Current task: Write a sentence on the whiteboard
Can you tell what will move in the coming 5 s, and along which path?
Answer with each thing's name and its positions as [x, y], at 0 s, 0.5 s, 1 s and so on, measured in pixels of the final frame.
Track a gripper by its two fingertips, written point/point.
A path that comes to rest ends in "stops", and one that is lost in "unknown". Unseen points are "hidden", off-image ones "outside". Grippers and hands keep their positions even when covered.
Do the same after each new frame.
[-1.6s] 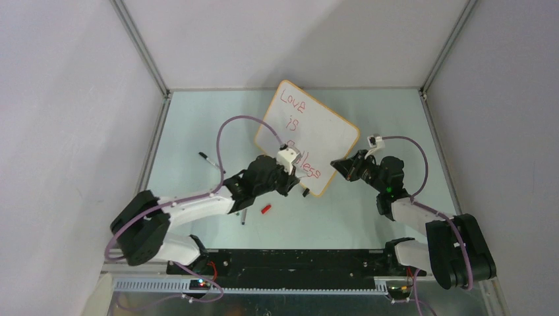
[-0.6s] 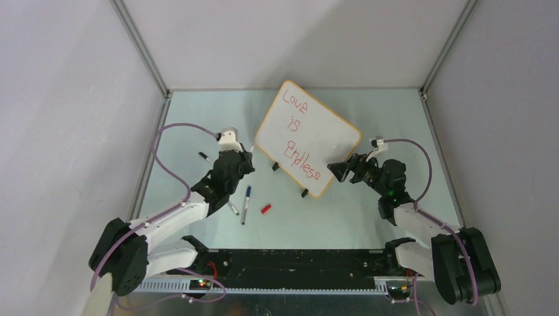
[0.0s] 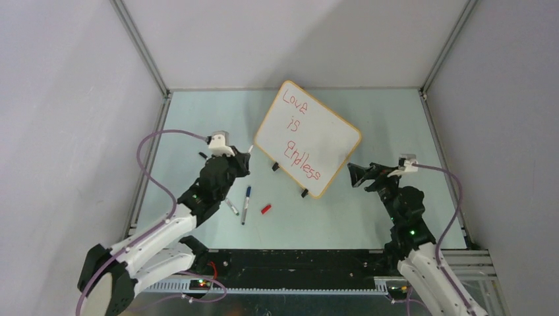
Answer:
white marker with red tip: [245, 159] [220, 170] [195, 180] [174, 184] [176, 183] [181, 183] [209, 182] [241, 189] [255, 196] [261, 201] [263, 203]
red marker cap: [266, 209] [266, 209] [266, 209] hidden hidden hidden hidden hidden [290, 188] [288, 201] [287, 201]
robot's left gripper: [246, 153]/[248, 153] [235, 173]/[236, 172] [196, 177]/[197, 176] [173, 182]/[174, 182] [174, 182]/[175, 181] [175, 182]/[176, 181] [208, 181]/[210, 181] [243, 187]/[244, 187] [254, 195]/[255, 196] [260, 201]/[261, 202] [262, 203]/[262, 203]
robot's right gripper: [349, 164]/[369, 163] [309, 199]/[326, 188] [267, 196]/[293, 204] [267, 203]/[281, 212] [260, 209]/[269, 216] [267, 208]/[267, 208] [285, 201]/[285, 201] [314, 196]/[314, 196] [291, 187]/[291, 187] [291, 203]/[291, 203] [289, 200]/[289, 200]

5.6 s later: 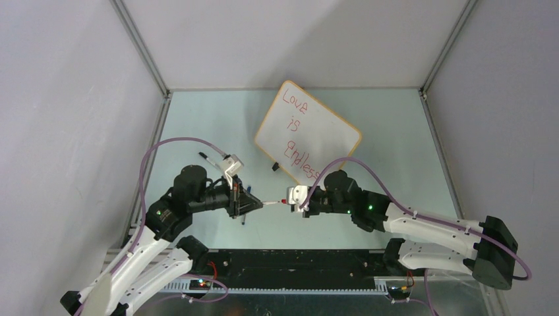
white marker with red tip: [265, 203] [265, 203] [265, 203] [265, 204] [263, 206] [261, 207] [258, 204] [251, 193] [244, 181] [239, 176] [232, 183]
robot's left gripper: [262, 203]/[262, 203] [262, 203]/[262, 203] [262, 203]/[263, 203] [263, 203]/[264, 204] [265, 205]/[266, 206] [264, 209]/[265, 210] [263, 210]/[264, 210] [263, 207]/[264, 207] [249, 184]/[250, 184] [240, 166]/[243, 165] [230, 164]/[248, 157]
robot's right gripper: [288, 201]/[288, 201] [287, 202]/[287, 202] [286, 202]/[286, 202] [281, 203]/[281, 203] [278, 205]/[278, 205] [276, 210]/[276, 210] [273, 211]/[273, 211] [251, 215]/[255, 186] [297, 178]/[317, 153] [352, 168]/[379, 165] [366, 169]/[392, 173]

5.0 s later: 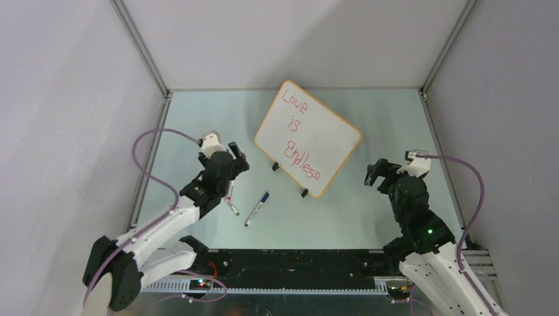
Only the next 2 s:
robot's left gripper: [224, 161]/[243, 154] [187, 165]/[212, 155] [173, 163]/[195, 153] [174, 150]/[193, 143] [181, 164]/[202, 159]
robot's right gripper: [370, 166]/[396, 172] [380, 172]/[403, 179] [364, 161]/[387, 162] [372, 155]/[396, 159] [373, 155]/[396, 159]

